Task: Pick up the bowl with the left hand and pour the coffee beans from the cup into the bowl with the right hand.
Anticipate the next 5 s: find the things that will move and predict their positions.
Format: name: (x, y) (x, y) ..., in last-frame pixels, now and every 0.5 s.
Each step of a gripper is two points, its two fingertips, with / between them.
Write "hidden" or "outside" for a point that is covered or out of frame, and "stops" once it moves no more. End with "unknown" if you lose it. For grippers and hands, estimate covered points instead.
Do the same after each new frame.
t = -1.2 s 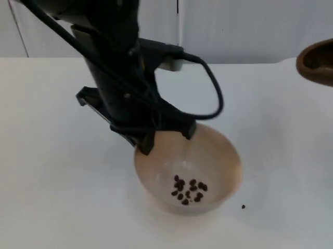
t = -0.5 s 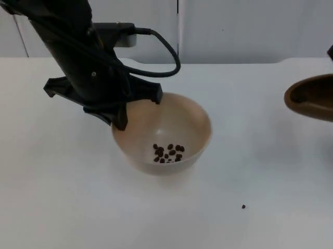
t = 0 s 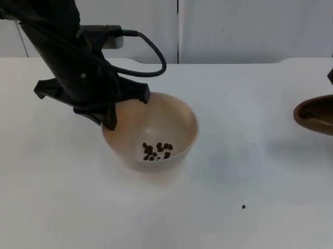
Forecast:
beige bowl: (150, 133) (150, 150) stops
brown wooden cup: (325, 116) (314, 137) (310, 151) (309, 156) (310, 158) (310, 160) stops
robot's left gripper: (111, 127)/(111, 127) (112, 144)/(113, 144) (113, 146)/(113, 146) (113, 146)/(113, 146) (103, 150)/(119, 151) (97, 149)/(126, 151) (93, 97)/(124, 97) outside outside outside outside
robot's right gripper: outside outside (327, 149)/(332, 149) (328, 149)/outside (329, 153)/outside (329, 153)/outside (319, 152)/outside outside outside stops

